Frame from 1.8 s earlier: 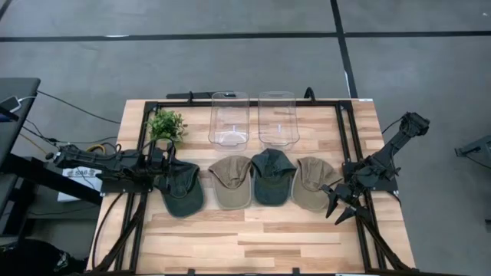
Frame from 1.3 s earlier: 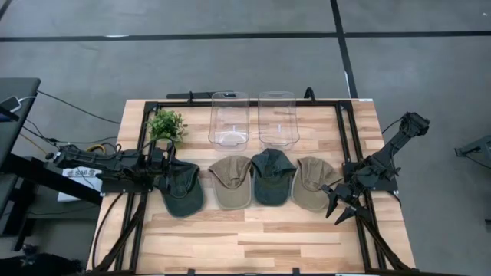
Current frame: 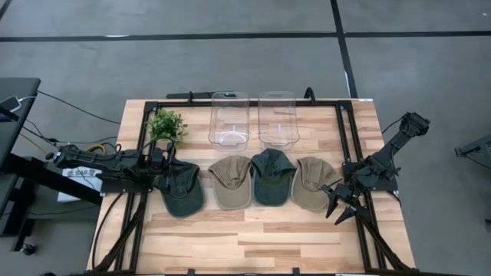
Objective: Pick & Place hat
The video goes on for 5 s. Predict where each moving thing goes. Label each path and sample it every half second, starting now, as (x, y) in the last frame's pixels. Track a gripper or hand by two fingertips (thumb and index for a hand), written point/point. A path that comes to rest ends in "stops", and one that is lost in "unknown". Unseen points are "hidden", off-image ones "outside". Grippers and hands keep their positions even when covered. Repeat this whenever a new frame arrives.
robot's left gripper: (193, 167)/(193, 167) (193, 167)/(193, 167) (192, 166)/(192, 166) (191, 173)/(191, 173) (187, 198)/(187, 198) (193, 197)/(193, 197) (212, 187)/(212, 187) (229, 188)/(229, 188) stops
robot's right gripper: (335, 225)/(327, 219) (335, 225)/(327, 219) (335, 225)/(327, 219) (335, 225)/(327, 219) (335, 225)/(327, 219) (340, 207)/(332, 199) (344, 204)/(338, 194) (346, 204)/(339, 194) (342, 207)/(335, 197) (311, 204)/(307, 196) (316, 210)/(314, 205)

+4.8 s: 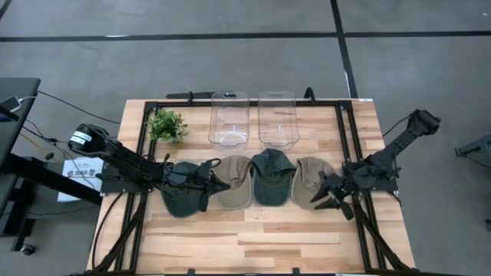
robot's right gripper: (314, 209)/(311, 204) (313, 191)/(313, 186) (312, 171)/(314, 167) (312, 163)/(315, 160) (313, 154)/(315, 150) (315, 165)/(317, 161) (317, 163)/(320, 159) (312, 163)/(318, 156) (316, 168)/(321, 161) (321, 161)/(322, 160) (321, 155)/(321, 154)

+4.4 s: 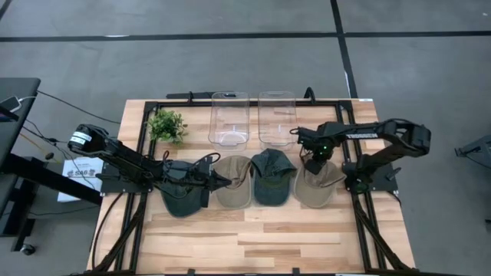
tan baseball cap: (317, 181) (317, 176) (318, 172) (314, 171) (306, 172) (298, 172) (294, 171) (292, 169) stops
robot's left gripper: (232, 183)/(232, 183) (232, 183)/(232, 183) (232, 183)/(232, 183) (234, 179)/(234, 179) (255, 186)/(255, 186) (268, 191)/(268, 191) (268, 191)/(268, 191) (266, 191)/(266, 196) (265, 183)/(266, 189) (263, 182)/(264, 187) (264, 186)/(265, 191)
robot's right gripper: (321, 162)/(321, 162) (322, 156)/(323, 155) (316, 153)/(317, 152) (313, 155)/(314, 154) (306, 158)/(306, 157) (296, 165)/(296, 164) (290, 163)/(290, 162) (290, 161)/(290, 160) (289, 163)/(289, 162) stops

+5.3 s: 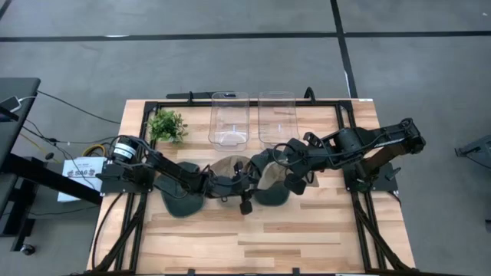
tan baseball cap: (288, 172) (285, 175) (282, 178) (283, 175) (283, 173) (283, 173) (283, 173) (283, 173) (288, 171) (289, 167) (285, 151)
robot's left gripper: (264, 182)/(265, 187) (265, 181)/(265, 183) (265, 183)/(265, 183) (264, 179)/(264, 179) (264, 179)/(264, 179) (263, 179)/(264, 180) (264, 179)/(264, 180) (264, 179)/(264, 179) (264, 181)/(265, 183) (264, 183)/(265, 189) (244, 189)/(243, 196)
robot's right gripper: (286, 166)/(287, 164) (285, 166)/(285, 165) (288, 166)/(289, 163) (293, 160)/(294, 158) (295, 153)/(296, 152) (295, 157)/(296, 153) (294, 161)/(298, 148) (294, 159)/(296, 154) (294, 159)/(294, 159) (295, 158)/(295, 157) (291, 135)/(291, 135)

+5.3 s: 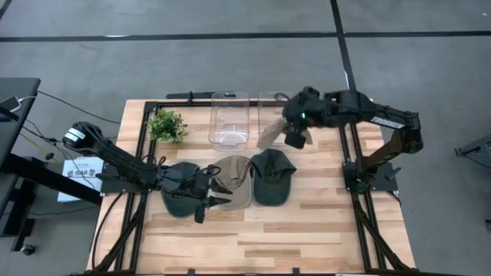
tan baseball cap: (284, 133) (282, 111) (280, 113) stops
human hand: outside outside outside (317, 262)/(313, 251) (315, 248)/(311, 236) (312, 241)/(311, 231) (311, 235)/(312, 226) (308, 237)/(314, 228) (303, 234)/(308, 229) (302, 233)/(308, 225) (311, 238)/(314, 227)
robot's right gripper: (287, 117)/(287, 117) (287, 97)/(287, 97) (280, 95)/(280, 95) (278, 90)/(278, 90) (277, 84)/(277, 82) (278, 85)/(279, 82) (278, 80)/(279, 77) (280, 81)/(280, 78) (277, 77)/(278, 74) (277, 80)/(278, 71) (277, 74)/(279, 64)

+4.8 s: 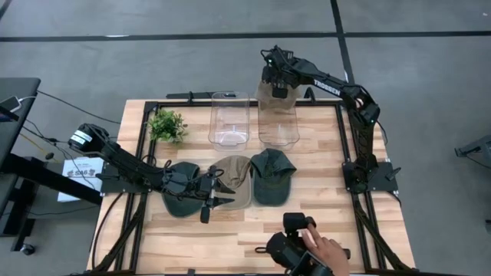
human hand: (304, 235)/(309, 224) (321, 244)/(322, 232) (331, 250)/(329, 238) outside outside outside outside outside outside outside outside
robot's left gripper: (236, 194)/(235, 200) (238, 188)/(238, 194) (238, 187)/(238, 193) (238, 189)/(238, 195) (231, 202)/(230, 208) (226, 211)/(224, 217) (216, 230)/(213, 237) (221, 233)/(219, 240) (222, 210)/(221, 215) (221, 207)/(221, 212) (218, 206)/(216, 210)
robot's right gripper: (277, 79)/(279, 68) (279, 65)/(282, 55) (283, 68)/(286, 62) (276, 115)/(276, 114) (261, 170)/(261, 170) (256, 202)/(256, 202) (253, 205)/(253, 205) (251, 211)/(251, 211) (257, 223)/(257, 223) stops

